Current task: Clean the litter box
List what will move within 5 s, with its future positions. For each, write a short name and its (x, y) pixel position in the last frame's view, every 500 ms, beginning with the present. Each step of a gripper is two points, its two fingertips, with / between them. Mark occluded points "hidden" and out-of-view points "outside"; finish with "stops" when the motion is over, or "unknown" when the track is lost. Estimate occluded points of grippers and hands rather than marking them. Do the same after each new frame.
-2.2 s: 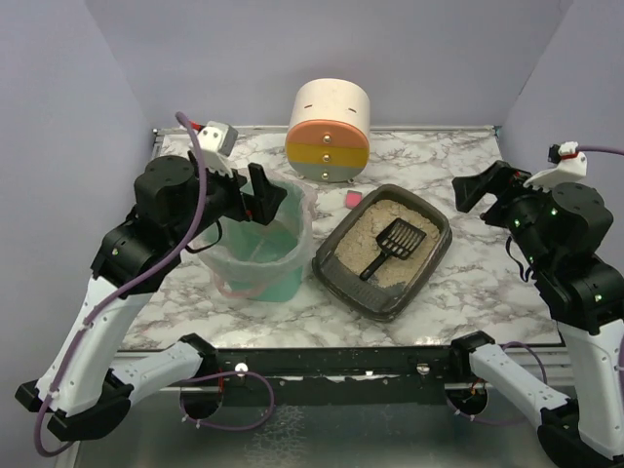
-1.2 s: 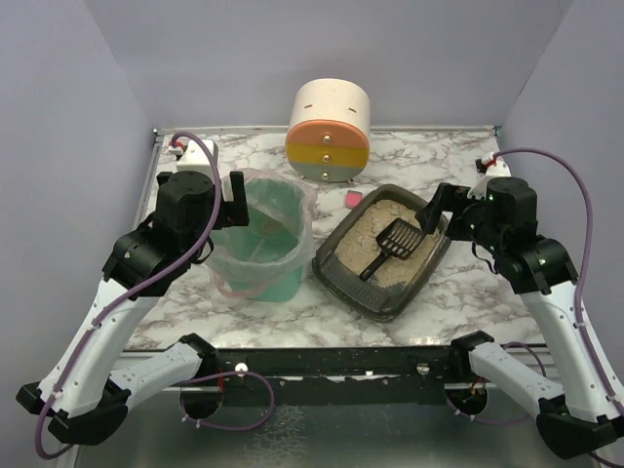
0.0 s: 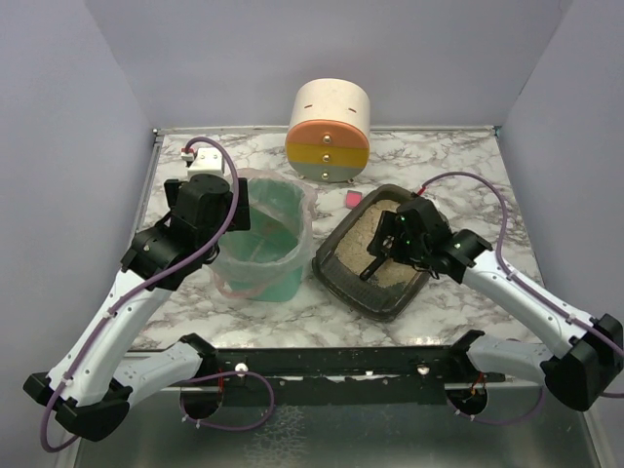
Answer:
black slotted litter scoop: (394, 247) (394, 247) (394, 247) (393, 246) (391, 244) (388, 236) (370, 212) (348, 196) (309, 228) (300, 237) (304, 236)
robot's left gripper: (196, 206)/(239, 205) (195, 209)/(239, 209) (194, 209)/(237, 209) (193, 209)/(237, 209) (192, 209)/(236, 209) (195, 202)/(239, 202) (230, 199)/(271, 205) (240, 190)/(278, 199) (232, 203)/(270, 212) (254, 220)/(276, 227) (270, 226)/(271, 227)
robot's right gripper: (370, 248)/(403, 256) (368, 249)/(398, 263) (369, 247)/(391, 260) (375, 255)/(385, 260) (378, 256)/(385, 259) (382, 254)/(389, 256) (381, 229)/(388, 228) (358, 226)/(364, 220) (331, 248)/(332, 238) (324, 245)/(324, 235) (329, 248)/(330, 237)

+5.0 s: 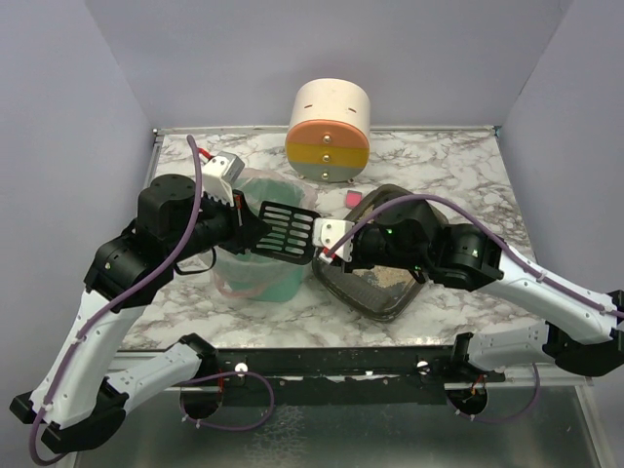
black slotted litter scoop: (304, 236) (299, 228) (297, 219) (303, 209) (322, 208) (336, 212) (337, 215) stops
robot's left gripper: (271, 227)/(271, 227) (264, 224)/(265, 224) (257, 212)/(258, 212) (266, 206)/(267, 206) (292, 204)/(293, 204) (305, 202)/(306, 202) (304, 206)/(304, 206) (306, 211)/(306, 211) stops
robot's right gripper: (329, 248)/(330, 237) (339, 255)/(352, 217) (342, 212)/(376, 184) (350, 202)/(370, 193) (366, 223)/(366, 214) (375, 234)/(370, 223) (378, 236)/(376, 225) (378, 232)/(377, 223) (377, 231)/(377, 225) (377, 227)/(377, 226) (378, 226)/(378, 225)

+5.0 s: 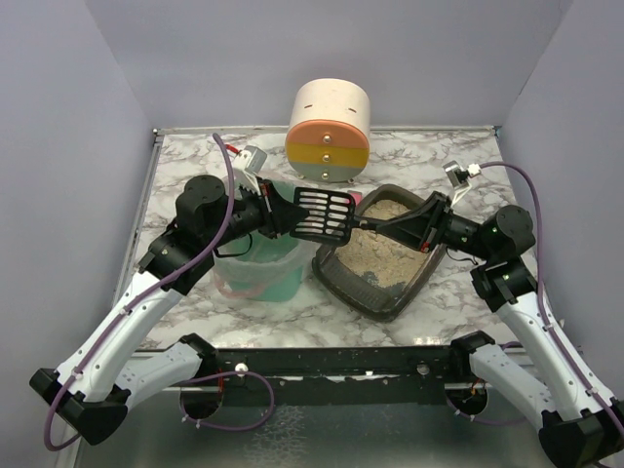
black slotted litter scoop: (339, 217) (351, 204) (395, 199) (422, 214) (420, 224) (417, 234) (410, 241) (396, 242) (381, 244) (375, 244) (377, 251)
beige litter clumps: (369, 237) (369, 237) (369, 237) (369, 237) (369, 237) (369, 237) (368, 237) (364, 236) (361, 236) (356, 236) (357, 240)
robot's left gripper: (307, 210)/(309, 211) (283, 199)/(311, 209) (235, 206)/(274, 210) (217, 210)/(259, 211) (221, 213)/(261, 214) (224, 214)/(264, 217) (222, 211)/(262, 214) (223, 210)/(263, 214) (231, 209)/(270, 214) (237, 209)/(276, 214) (235, 207)/(275, 212)
robot's right gripper: (378, 226)/(378, 225) (388, 215)/(390, 213) (422, 208)/(426, 209) (436, 225)/(441, 227) (438, 230)/(443, 232) (431, 234)/(436, 235) (414, 238)/(419, 239) (400, 240)/(404, 242) (393, 247)/(397, 250) (386, 249)/(388, 251) (390, 258)/(392, 261)

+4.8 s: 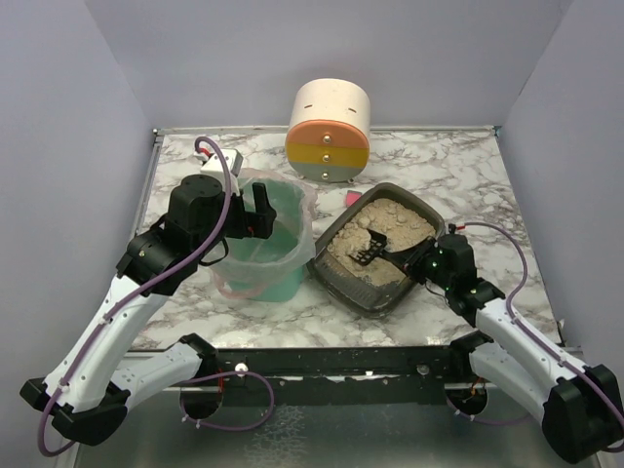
black slotted litter scoop: (376, 250) (379, 254) (384, 252) (386, 249) (389, 243) (394, 229) (397, 223) stops
beige litter clumps: (356, 239) (361, 244) (364, 239) (366, 235) (369, 226) (375, 213) (381, 208) (377, 212) stops
robot's right gripper: (389, 257)/(392, 260) (394, 262)/(396, 265) (399, 261)/(401, 264) (404, 264)/(404, 266) (408, 260)/(408, 262) (414, 249)/(413, 252) (419, 244)/(419, 246) (416, 247)/(415, 250) (415, 243)/(414, 245) (418, 243)/(418, 246) (416, 247)/(414, 250)

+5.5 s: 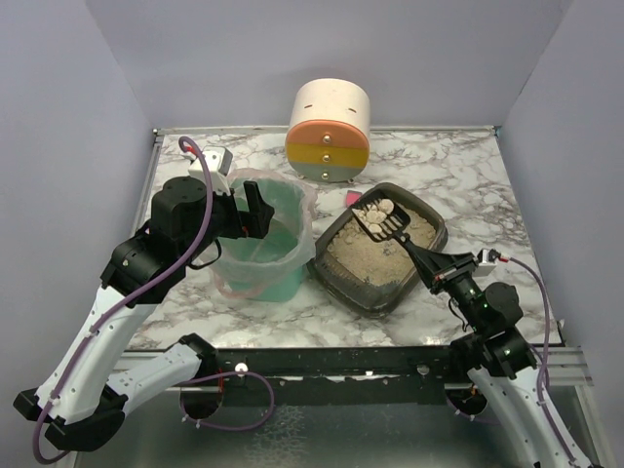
black slotted litter scoop: (390, 225) (390, 223) (391, 220) (394, 215) (389, 206) (355, 198) (328, 194) (292, 201) (284, 201) (291, 196) (347, 178)
beige litter clumps: (374, 215) (374, 214) (374, 210) (376, 205) (371, 197) (337, 194) (307, 194) (271, 207) (264, 232) (265, 258) (265, 258)
robot's left gripper: (234, 203)/(273, 208) (234, 203)/(273, 209) (234, 204)/(273, 210) (232, 205)/(271, 210) (217, 209)/(257, 212) (199, 216)/(240, 216) (195, 218)/(237, 217) (186, 219)/(229, 215) (187, 221)/(230, 217) (189, 221)/(232, 217) (192, 220)/(235, 217)
robot's right gripper: (412, 248)/(411, 250) (415, 244)/(414, 246) (414, 243)/(413, 245) (417, 238)/(416, 240) (413, 229)/(413, 230) (386, 215)/(386, 217) (356, 205)/(357, 206) (317, 201)/(320, 199) (302, 212)/(306, 208) (302, 207)/(307, 202) (367, 194)/(373, 191)

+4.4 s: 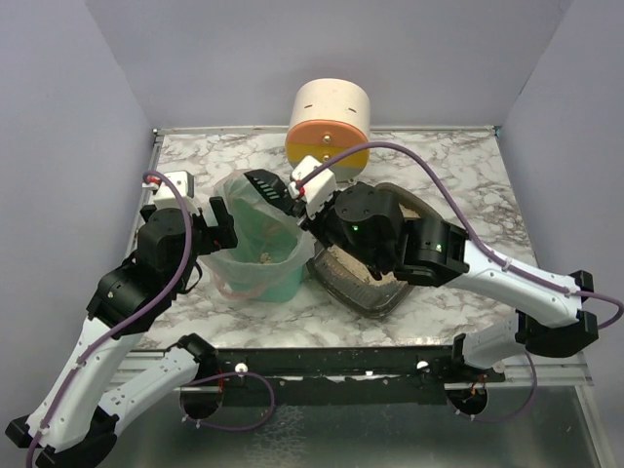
black slotted litter scoop: (284, 199) (340, 180) (382, 190) (389, 222) (390, 242) (404, 240) (412, 237) (412, 237) (412, 237) (404, 240) (397, 246)
robot's left gripper: (189, 221)/(232, 217) (191, 220)/(234, 217) (214, 211)/(255, 212) (262, 203)/(296, 210) (327, 215)/(360, 230) (340, 211)/(374, 227) (323, 209)/(346, 219) (327, 223)/(345, 231) (333, 227)/(339, 230) (335, 239)/(341, 241) (335, 252)/(341, 253)
robot's right gripper: (300, 209)/(305, 204) (356, 194)/(361, 190) (410, 211)/(416, 210) (402, 243)/(407, 243) (398, 255)/(403, 255) (413, 252)/(418, 253) (420, 251)/(425, 252) (421, 251)/(426, 252) (420, 251)/(425, 252) (411, 252)/(416, 253) (405, 259)/(410, 260)

